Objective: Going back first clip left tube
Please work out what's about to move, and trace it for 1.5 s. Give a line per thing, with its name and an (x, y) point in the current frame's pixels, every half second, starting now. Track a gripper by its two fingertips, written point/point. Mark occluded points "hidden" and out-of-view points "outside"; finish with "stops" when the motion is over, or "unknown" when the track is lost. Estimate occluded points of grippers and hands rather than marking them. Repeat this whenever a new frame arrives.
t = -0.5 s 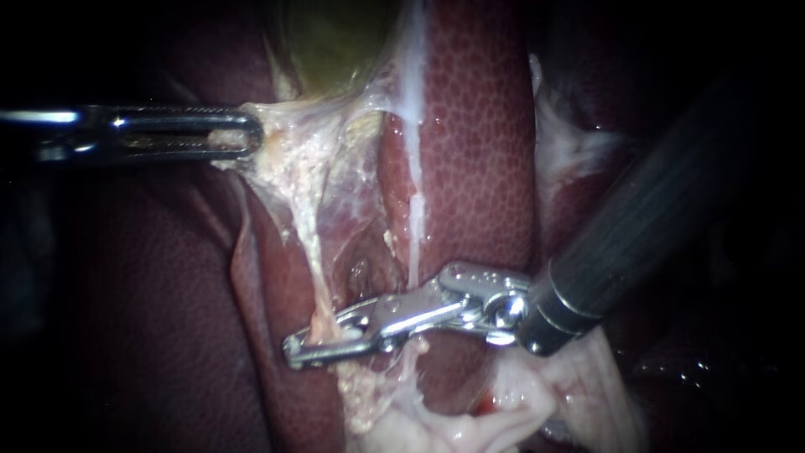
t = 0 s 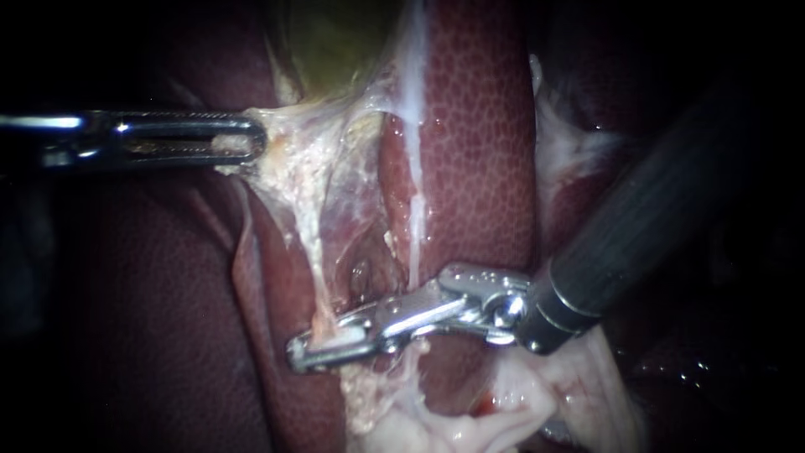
white surgical clip: (327, 340) (327, 323) (334, 333) (340, 341)
right gripper: (289, 345)/(294, 366) (330, 294)/(327, 357) (402, 261)/(408, 329) (460, 234)/(473, 306)

